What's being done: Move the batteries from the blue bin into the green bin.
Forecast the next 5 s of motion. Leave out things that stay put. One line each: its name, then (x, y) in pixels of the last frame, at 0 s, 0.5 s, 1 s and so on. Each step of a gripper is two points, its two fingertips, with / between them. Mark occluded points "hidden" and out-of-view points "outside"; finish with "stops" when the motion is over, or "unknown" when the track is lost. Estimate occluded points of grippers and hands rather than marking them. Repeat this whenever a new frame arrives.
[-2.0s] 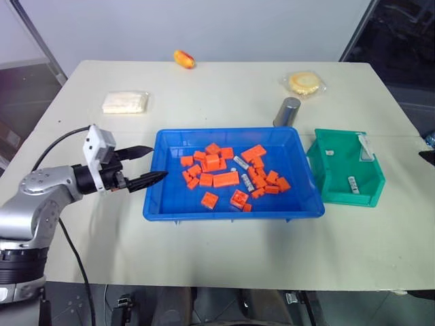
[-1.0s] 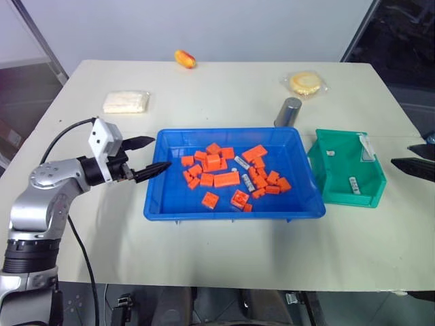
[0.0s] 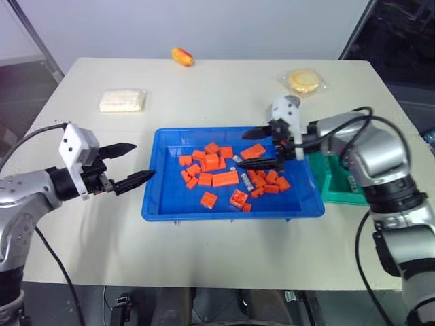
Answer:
white battery: (232, 175) hidden hidden (232, 175) (232, 175) (232, 175) (232, 175) (232, 175) (233, 174) (261, 121) (352, 138)
long orange brick: (226, 179) (224, 178) (222, 178) (211, 141) (200, 145) (192, 145) stops
left gripper: (137, 146)/(155, 172) (144, 148)/(161, 175) (151, 149)/(167, 177) (152, 149)/(169, 178) (152, 149)/(169, 176) (153, 148)/(170, 176) (155, 148)/(172, 176) (157, 148)/(175, 175) (157, 146)/(175, 175) (167, 145)/(182, 175) (202, 144)/(210, 176)
right gripper: (241, 137)/(237, 164) (234, 152)/(231, 173) (226, 167)/(225, 182) (217, 132)/(213, 148) (207, 122)/(198, 149) (232, 141)/(227, 167) (232, 157)/(227, 182) (229, 161)/(225, 186) (226, 164)/(224, 182) (252, 112)/(247, 132) (345, 127)/(333, 145)

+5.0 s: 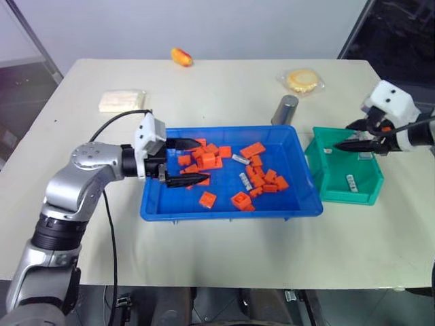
white battery: (352, 138) (334, 178) (338, 179) hidden hidden hidden (339, 180) (337, 179) (338, 180) (338, 180) hidden
white battery: (245, 181) (246, 181) (249, 182) (248, 181) (247, 176) (246, 171) (268, 141) (331, 136) (333, 172) (332, 173) hidden
square orange brick: (241, 200) (241, 200) (244, 201) (245, 201) (247, 203) (250, 205) stops
small orange brick: (247, 208) (247, 207) (250, 209) (253, 209) (265, 209) (277, 209) (286, 209) stops
left gripper: (202, 144)/(210, 176) (196, 141)/(205, 171) (175, 138)/(188, 166) (171, 138)/(187, 166) (171, 138)/(187, 167) (171, 139)/(187, 167) (182, 131)/(195, 161) (213, 124)/(217, 158) (203, 125)/(211, 157) (173, 129)/(184, 159) (169, 132)/(185, 161)
right gripper: (345, 127)/(333, 145) (339, 134)/(320, 159) (279, 126)/(264, 149) (252, 162)/(243, 183) (251, 163)/(243, 179) (249, 164)/(244, 174) (271, 138)/(266, 145) (340, 127)/(330, 138) (335, 132)/(311, 153) (260, 137)/(244, 156) (246, 152)/(232, 170)

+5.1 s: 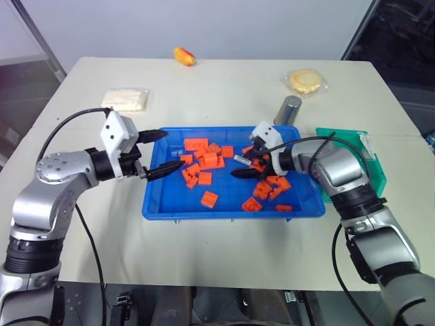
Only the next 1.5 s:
white battery: (243, 160) (264, 147) (291, 130) (318, 113)
left gripper: (169, 133)/(186, 162) (182, 127)/(196, 157) (197, 121)/(208, 153) (213, 115)/(220, 148)
right gripper: (243, 156)/(230, 173) (264, 142)/(253, 156) (291, 126)/(283, 136) (318, 110)/(312, 116)

